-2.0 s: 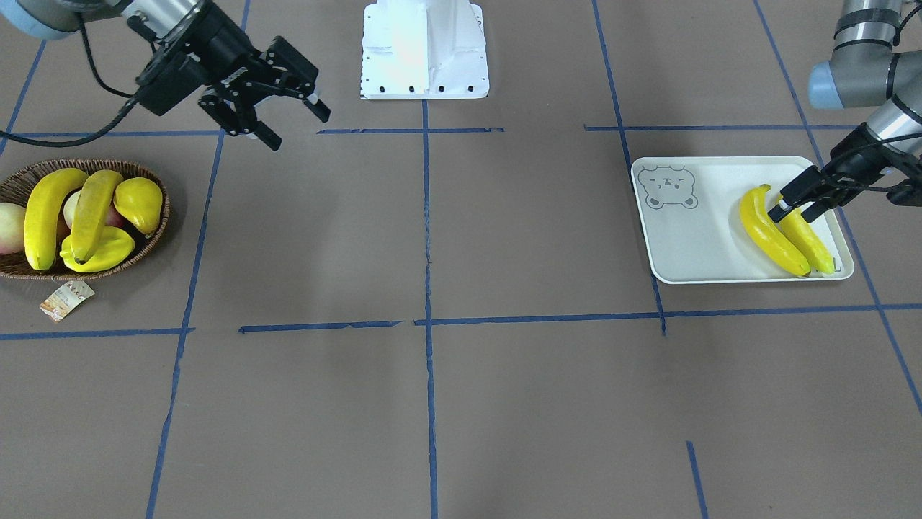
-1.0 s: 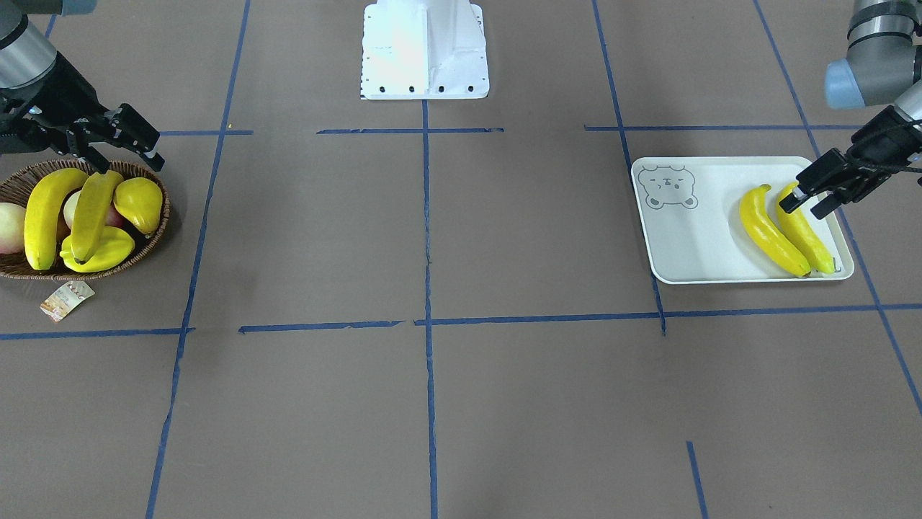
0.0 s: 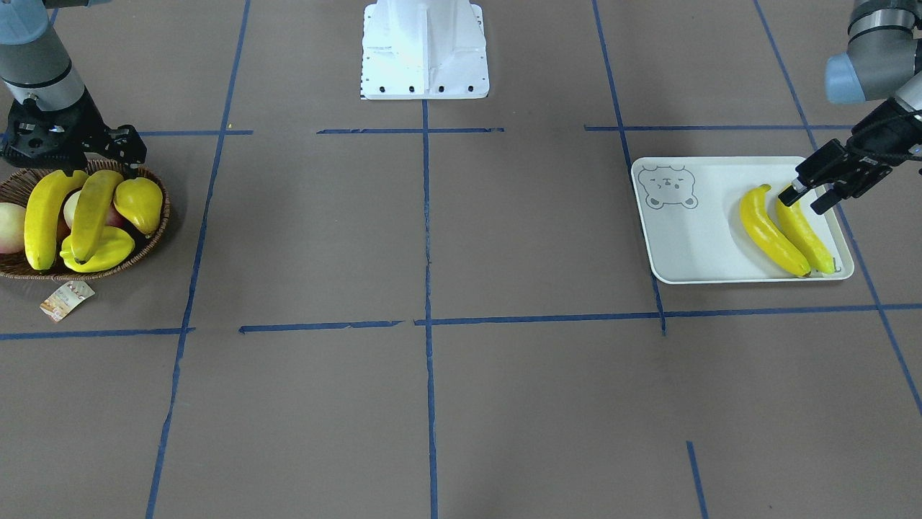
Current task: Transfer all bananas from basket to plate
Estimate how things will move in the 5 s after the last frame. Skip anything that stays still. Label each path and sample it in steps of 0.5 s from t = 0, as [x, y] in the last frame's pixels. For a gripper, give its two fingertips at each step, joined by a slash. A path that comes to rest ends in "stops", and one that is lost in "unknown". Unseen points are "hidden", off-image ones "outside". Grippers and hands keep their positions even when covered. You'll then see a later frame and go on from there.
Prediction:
yellow banana with brownish stem: [92, 213] [92, 213] [91, 214] [89, 215] [89, 215] [68, 207] [46, 198] [89, 189] [156, 180] [224, 170] [286, 150]
robot's left gripper: [813, 211]/[783, 203] [813, 211]/[783, 202] [813, 210]/[783, 202] [813, 210]/[783, 202] [813, 211]/[783, 202] [813, 211]/[783, 202] [814, 211]/[784, 204] [813, 212]/[783, 204] [810, 216]/[781, 208] [772, 233]/[742, 224] [656, 217]/[638, 205]
robot's right gripper: [133, 174]/[73, 172] [127, 174]/[75, 174] [118, 175]/[68, 178] [114, 179]/[72, 181] [114, 180]/[71, 181] [108, 181]/[78, 182] [84, 177]/[57, 177] [30, 131]/outside [104, 122]/[74, 128] [240, 132]/[216, 140] [338, 112]/[317, 121]

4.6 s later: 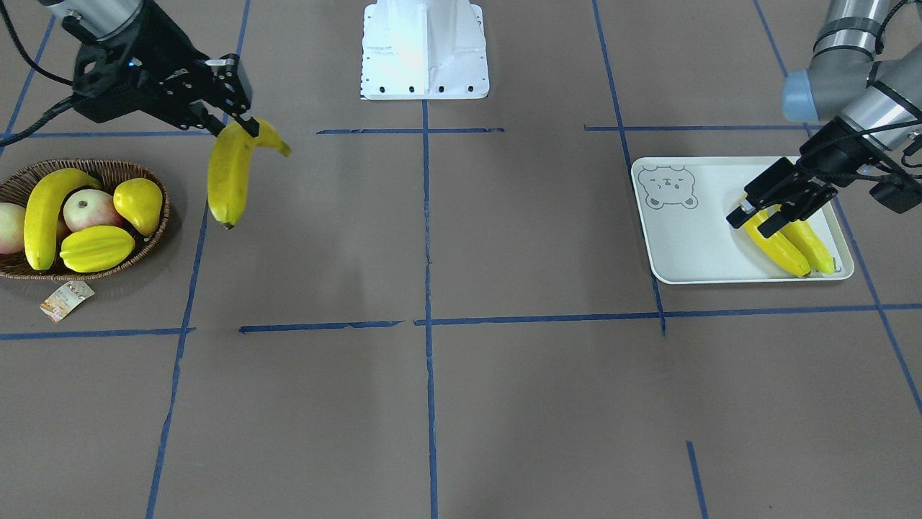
yellow banana with brownish stem: [233, 169] [294, 147] [355, 126] [408, 108] [409, 109] [411, 109] [413, 109] [416, 108] [478, 136] [583, 185] [637, 200]
robot's left gripper: [759, 233]/[731, 224] [634, 212]/[616, 199] [525, 164]/[504, 145] [477, 136]/[452, 113] [439, 127]/[412, 104] [417, 125]/[391, 105] [407, 125]/[395, 115] [408, 119]/[397, 110] [438, 150]/[426, 144] [570, 204]/[557, 203] [682, 220]/[670, 222]
robot's right gripper: [258, 132]/[235, 140] [347, 107]/[327, 116] [399, 78]/[378, 89] [420, 72]/[399, 84] [422, 71]/[402, 83] [425, 71]/[404, 83] [424, 71]/[404, 83] [432, 58]/[390, 84] [429, 50]/[380, 81] [408, 65]/[358, 94] [381, 86]/[331, 111]

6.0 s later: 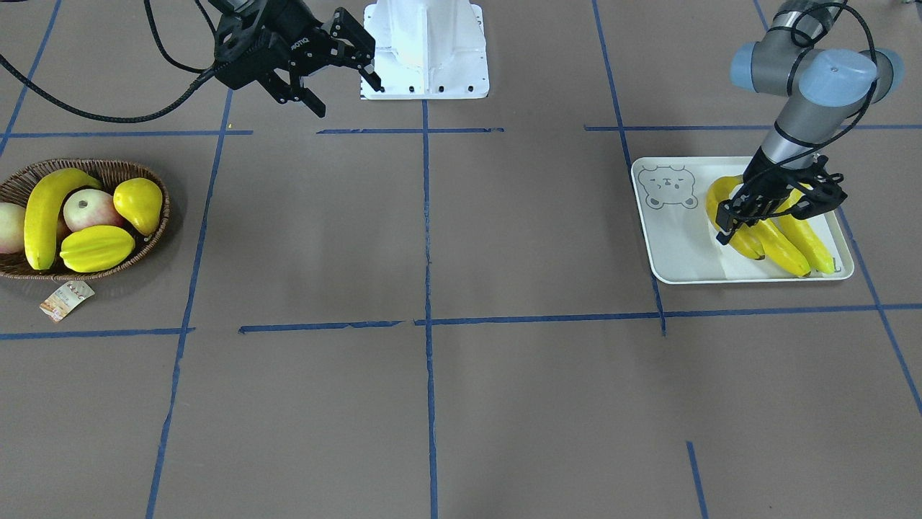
robot's left gripper: [734, 237]/[721, 241] [748, 228]/[710, 235] [737, 206]/[700, 207] [717, 201]/[682, 201] [707, 199]/[672, 198] [699, 200]/[664, 197] stops
robot's right gripper: [378, 89]/[327, 113] [370, 92]/[319, 116] [291, 112]/[238, 120] [184, 111]/[124, 115] [98, 123]/[39, 131] [65, 152]/[11, 158] [51, 168]/outside [63, 172]/[12, 174] [69, 180]/[19, 181] [73, 187]/[28, 189] [66, 189]/[46, 190]

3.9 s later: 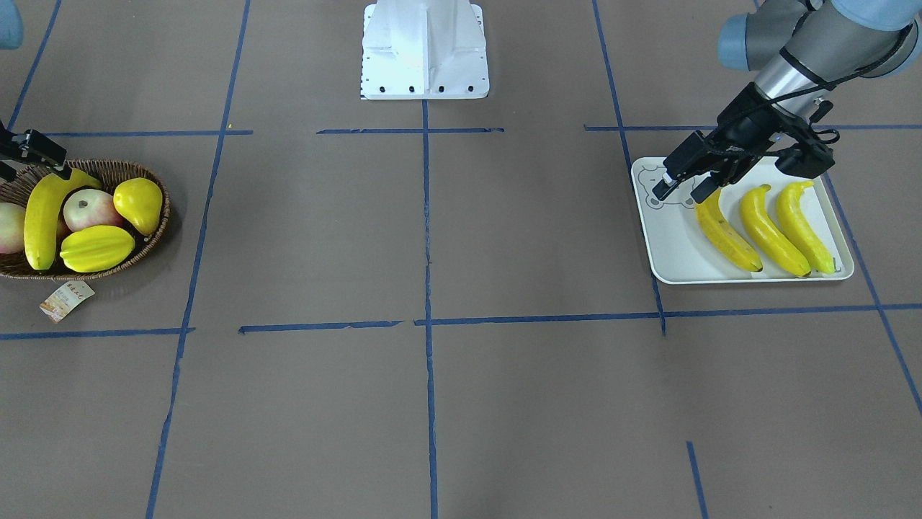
long yellow banana: [49, 213] [41, 211] [34, 209] [32, 208] [68, 210] [103, 213] [209, 191] [327, 165] [414, 145] [424, 137] [428, 136]
robot's left gripper: [694, 200]/[659, 196] [694, 200]/[659, 196] [694, 200]/[659, 197] [694, 201]/[659, 198] [692, 200]/[657, 197] [668, 200]/[633, 195] [593, 187]/[558, 180] [532, 167]/[494, 156] [496, 161]/[456, 148] [465, 156]/[422, 141] [450, 152]/[407, 138]
robot's right gripper: [68, 175]/[18, 177] [72, 187]/[26, 188] [67, 190]/[45, 191] [40, 180]/[21, 182] [8, 165]/outside [101, 179]/[83, 187] [271, 163]/[252, 171] [386, 131]/[367, 141] [426, 110]/[406, 120] [435, 101]/[415, 112] [439, 98]/[419, 110]

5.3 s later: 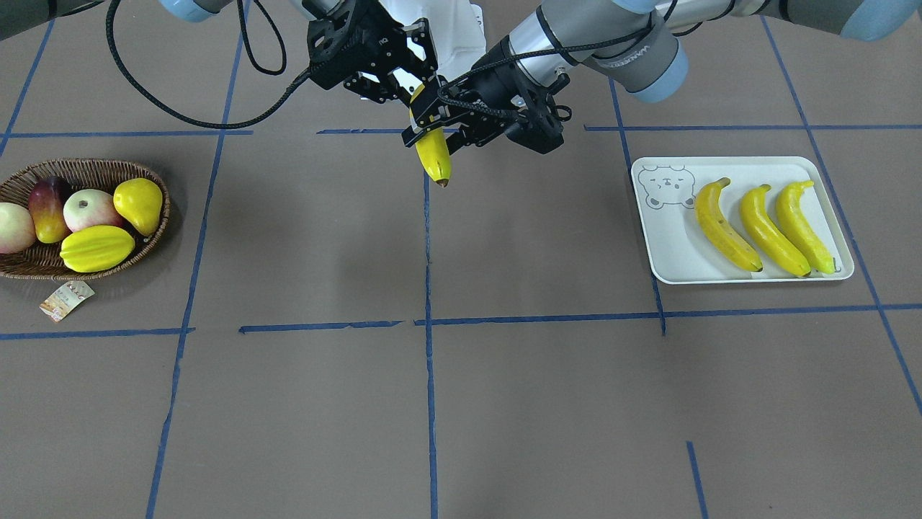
long yellow banana: [431, 136] [437, 139] [444, 143] [484, 156] [567, 179] [650, 203] [687, 220] [689, 231] stops
robot's left gripper: [445, 152]/[406, 138] [429, 151]/[414, 146] [431, 152]/[416, 148] [482, 188]/[468, 188] [609, 230]/[597, 234] [681, 231]/[670, 237] [701, 235]/[688, 240] [724, 232]/[689, 248] [746, 221]/[706, 232] [877, 227]/[819, 230] outside
robot's right gripper: [439, 98]/[419, 109] [442, 91]/[417, 107] [449, 77]/[400, 108] [424, 78]/[374, 109] [391, 100]/[341, 127] [385, 105]/[335, 131] [385, 106]/[334, 132] [383, 107]/[332, 133] [326, 135]/[269, 155] [193, 193]/[121, 205] outside

